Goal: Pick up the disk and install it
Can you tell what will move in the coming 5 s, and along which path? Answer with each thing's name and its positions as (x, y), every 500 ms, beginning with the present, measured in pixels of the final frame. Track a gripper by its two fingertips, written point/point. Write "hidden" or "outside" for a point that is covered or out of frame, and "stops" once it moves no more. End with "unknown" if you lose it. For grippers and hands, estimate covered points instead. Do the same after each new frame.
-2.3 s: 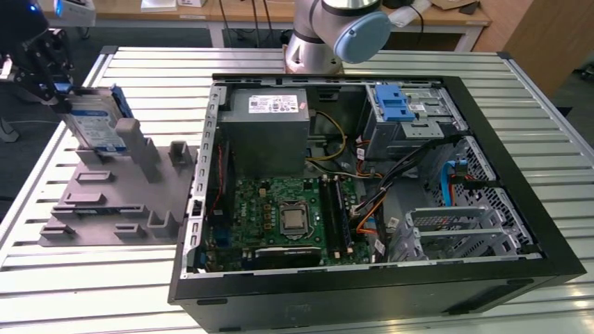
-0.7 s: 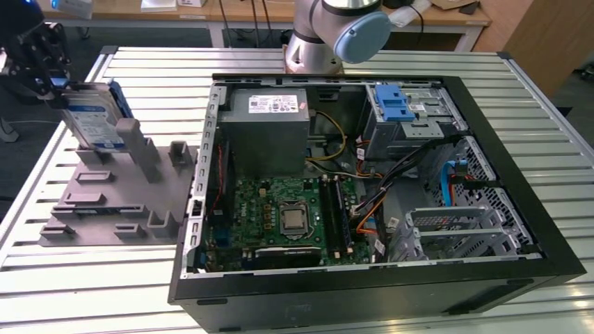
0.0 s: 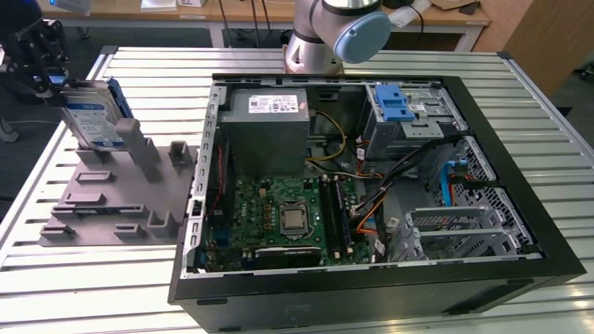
hard disk in blue caddy: (98, 116) (98, 115) (98, 115) (98, 113) (97, 113) (96, 112) (95, 110) (95, 108) (94, 106) stops
gripper: (70, 95)/(62, 106) (69, 94)/(61, 105) (69, 94)/(61, 105) (68, 92)/(60, 103) (68, 92)/(59, 102) (67, 91)/(59, 102) (67, 90)/(58, 101) (66, 89)/(57, 100) (62, 84)/(54, 94) stops

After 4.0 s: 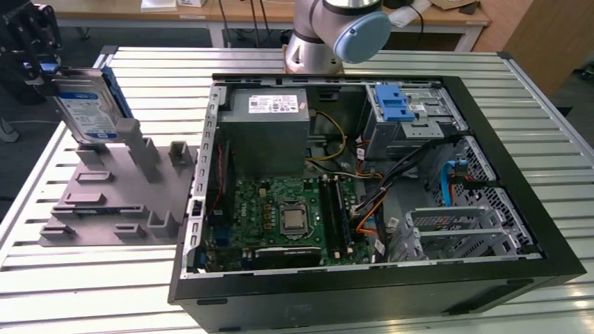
gripper: (62, 84)/(54, 94) (62, 83)/(53, 94) (61, 82)/(53, 93) (60, 80)/(51, 91) (59, 79)/(50, 90) (58, 77)/(49, 88) (58, 76)/(48, 87) stops

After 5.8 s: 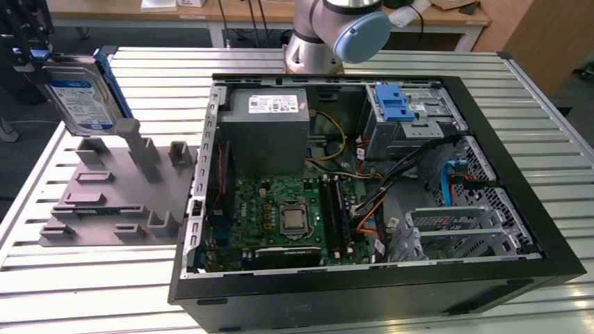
hard disk in blue caddy: (87, 95) (87, 94) (87, 93) (86, 93) (86, 92) (85, 90) (85, 89) (85, 88) (83, 85) (81, 81) (79, 77)
gripper: (55, 72)/(45, 83) (54, 71)/(45, 82) (54, 71)/(44, 81) (54, 70)/(44, 81) (53, 70)/(44, 80) (52, 68)/(43, 79) (51, 66)/(41, 76) (50, 65)/(40, 75) (48, 62)/(38, 73) (45, 58)/(35, 68) (43, 55)/(33, 65)

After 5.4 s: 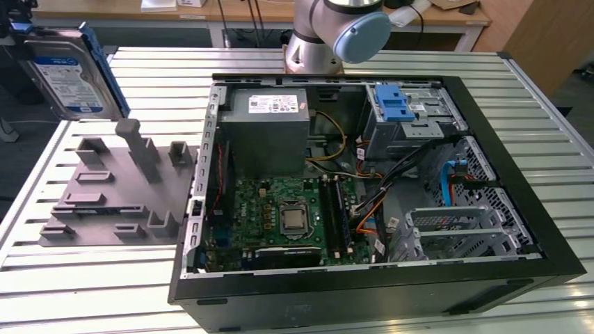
hard disk in blue caddy: (77, 74) (70, 62) (62, 48) (54, 35) (48, 24) (46, 22) (48, 22) (55, 22) (63, 22) (71, 22) (83, 22)
gripper: (39, 49)/(29, 59) (30, 35)/(19, 45) (20, 18)/(7, 28) (9, 2)/outside outside outside outside outside outside outside outside

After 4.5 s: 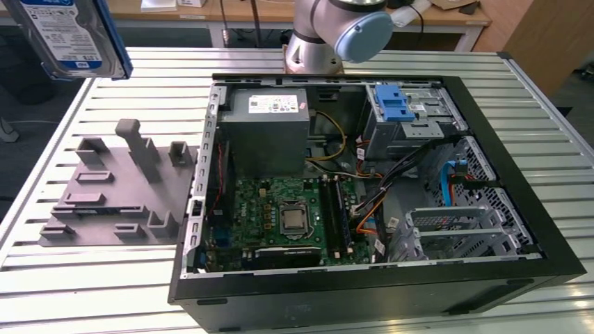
hard disk in blue caddy: (71, 22) (83, 22) (97, 22) (111, 22) (128, 22) (145, 22) (162, 22) (176, 22) (185, 24) (185, 27) (186, 31)
gripper: outside outside outside outside outside outside outside outside/(142, 0) outside/(147, 1) outside/(146, 3) outside/(145, 8)

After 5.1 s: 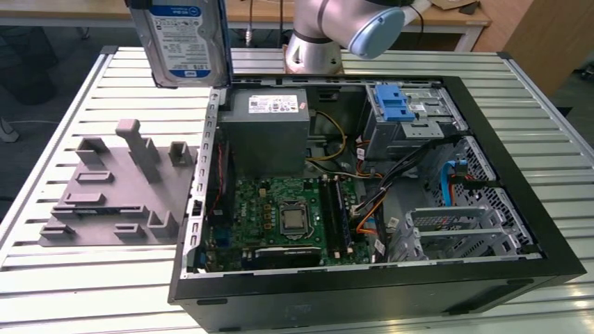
hard disk in blue caddy: (186, 32) (203, 32) (220, 32) (238, 32) (255, 33) (267, 34) (272, 37) (274, 41) (276, 45) (277, 50) (279, 55)
gripper: outside/(147, 9) outside/(166, 9) outside/(186, 10) (209, 0)/(205, 10) (227, 1)/(225, 11) (241, 2)/(240, 12) (245, 5)/(243, 15) (246, 9)/(245, 19) (247, 13)/(246, 23) (248, 17)/(247, 28) (250, 21)/(249, 32)

